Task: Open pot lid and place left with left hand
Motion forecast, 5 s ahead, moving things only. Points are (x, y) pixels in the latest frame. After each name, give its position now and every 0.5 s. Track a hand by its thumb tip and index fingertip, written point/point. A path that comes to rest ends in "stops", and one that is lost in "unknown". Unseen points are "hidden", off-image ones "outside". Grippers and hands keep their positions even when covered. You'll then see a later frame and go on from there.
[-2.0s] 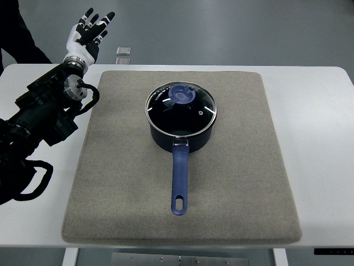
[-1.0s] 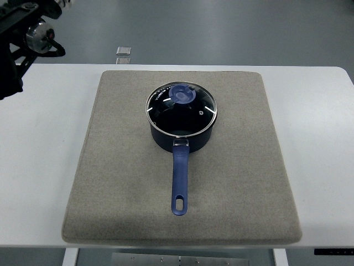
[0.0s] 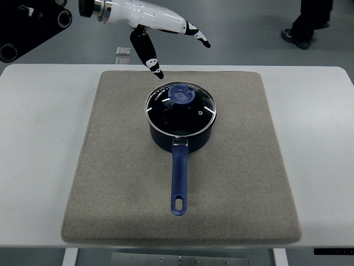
white and black robot hand: (162, 78)/(210, 47) (150, 98)/(200, 82) (162, 94)/(214, 87) (156, 98)/(205, 91) (153, 104)/(202, 96) (154, 106)/(202, 97) (154, 105)/(202, 97) (154, 104)/(201, 96) (157, 103)/(199, 95) (162, 101)/(196, 95) (167, 99)/(196, 93)

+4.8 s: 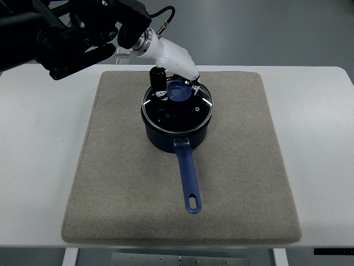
glass lid with blue knob: (177, 106) (182, 103) (186, 100) (153, 82) (121, 64) (111, 79) (101, 95) (101, 110) (108, 110) (114, 109) (116, 112)
white and black robot hand: (164, 100)/(195, 94) (170, 98)/(198, 93) (174, 96)/(201, 91) (143, 79)/(166, 72) (113, 63)/(132, 55) (104, 78)/(121, 71) (95, 93)/(111, 86) (96, 108)/(111, 102) (103, 108)/(118, 102) (109, 108)/(123, 102) (112, 112)/(126, 105)

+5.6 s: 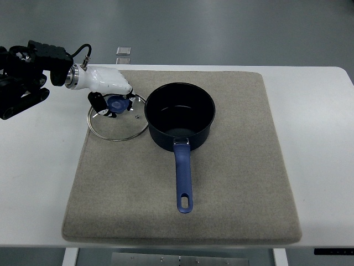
white and black robot hand: (115, 116)/(129, 109) (112, 116)/(144, 97) (126, 68)/(151, 24) (124, 8)/(109, 0) (106, 2)/(83, 0) (111, 2)/(91, 0) (110, 9)/(98, 4) (103, 4)/(88, 2) (97, 0)/(80, 0) stops

